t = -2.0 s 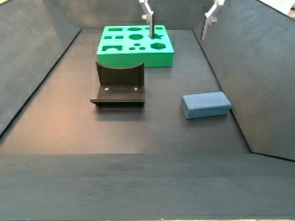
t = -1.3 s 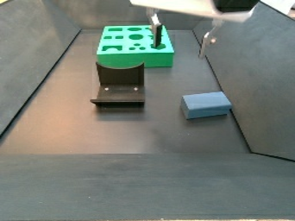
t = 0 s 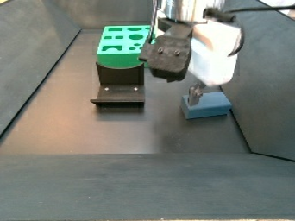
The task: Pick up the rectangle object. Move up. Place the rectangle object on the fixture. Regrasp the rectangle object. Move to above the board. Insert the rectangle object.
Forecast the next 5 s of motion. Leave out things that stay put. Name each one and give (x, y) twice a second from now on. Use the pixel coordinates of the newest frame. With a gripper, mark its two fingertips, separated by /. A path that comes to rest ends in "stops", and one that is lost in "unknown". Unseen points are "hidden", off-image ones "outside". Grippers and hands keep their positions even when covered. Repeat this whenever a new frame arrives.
blue rectangular block: (206, 105) (206, 105) (206, 105) (206, 105) (206, 105) (206, 105) (205, 105) (206, 102) (209, 93) (213, 79) (218, 61)
gripper: (171, 82)/(191, 102) (173, 89)/(189, 110) (176, 97)/(191, 118) (181, 100)/(194, 121) (186, 101)/(198, 122) (188, 104)/(195, 117) (188, 105)/(193, 114) (188, 105)/(194, 114) (190, 93)/(196, 102) (192, 82)/(198, 91) (196, 64)/(203, 73)

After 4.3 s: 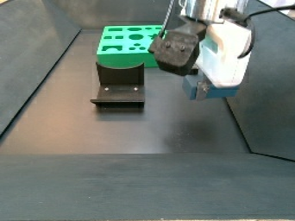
blue rectangular block: (211, 86) (216, 69) (223, 48) (208, 33) (180, 32) (160, 26) (140, 21) (121, 16) (118, 20) (119, 38) (120, 65)
gripper: (191, 87)/(198, 96) (194, 71)/(201, 80) (199, 50)/(208, 58) (186, 37)/(197, 44) (162, 37)/(175, 42) (142, 37)/(157, 41) (121, 28)/(139, 31) (110, 29)/(129, 31) (108, 29)/(127, 28) (112, 50)/(129, 49) (113, 75)/(129, 75)

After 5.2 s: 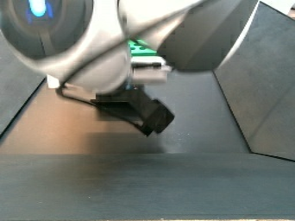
gripper: (113, 84)/(128, 83) (106, 90)/(133, 90) (99, 75)/(134, 76) (95, 52)/(133, 52) (94, 17)/(133, 16) (96, 8)/(134, 5) (96, 10)/(135, 5) (96, 9)/(136, 6) (96, 7)/(137, 5) (95, 5)/(137, 3) (101, 30)/(140, 27)

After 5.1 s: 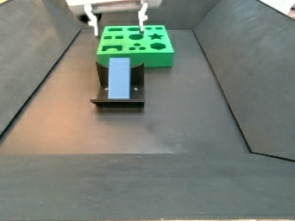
blue rectangular block: (119, 78) (119, 78) (119, 78) (118, 76) (111, 63) (110, 42) (121, 23) (132, 5) hidden hidden hidden
gripper: (102, 37)/(140, 34) (104, 62)/(139, 59) (105, 71)/(138, 69) (111, 70)/(132, 69) (104, 55)/(121, 54) (93, 25)/(113, 25) outside outside outside outside outside

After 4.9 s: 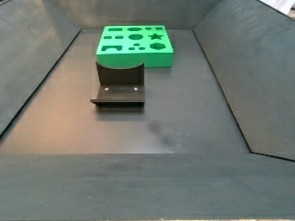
blue rectangular block: hidden hidden hidden hidden hidden (119, 2) (114, 6) (110, 8) (109, 10) (110, 12) (111, 14)
gripper: outside outside outside outside outside outside outside (102, 1)/(114, 1) (101, 4)/(112, 4) (102, 5)/(113, 5) (103, 6)/(114, 6)

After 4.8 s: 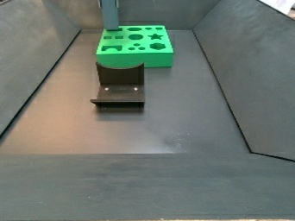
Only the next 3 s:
blue rectangular block: (111, 13) (111, 15) (112, 15) (113, 15) (114, 15) (114, 16) (115, 19)
gripper: (103, 6)/(114, 6) (104, 8)/(115, 8) (104, 8)/(115, 8) (104, 8)/(115, 8) (108, 8)/(118, 8) (106, 8)/(117, 8) (108, 17)/(119, 17)

